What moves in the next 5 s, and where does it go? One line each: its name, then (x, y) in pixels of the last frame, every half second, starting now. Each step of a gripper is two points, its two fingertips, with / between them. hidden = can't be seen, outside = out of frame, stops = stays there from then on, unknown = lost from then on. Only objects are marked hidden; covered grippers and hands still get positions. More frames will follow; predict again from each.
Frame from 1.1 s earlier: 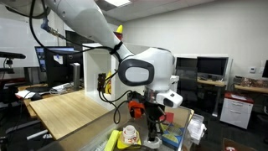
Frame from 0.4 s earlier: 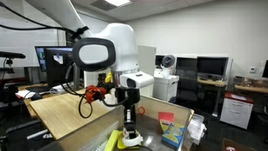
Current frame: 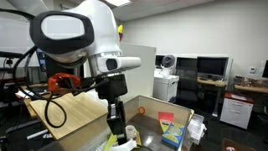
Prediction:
white plastic ring: (124, 147) (127, 111) (117, 72) (118, 74) (119, 75) hidden hidden hidden hidden hidden hidden
gripper: (124, 146)/(124, 144) (128, 115)/(127, 114) (118, 77)/(117, 78) (118, 63)/(117, 64) (116, 78)/(115, 78) (110, 90)/(108, 90) (109, 95)/(107, 95) (104, 118)/(91, 115) (100, 124)/(86, 117) stops

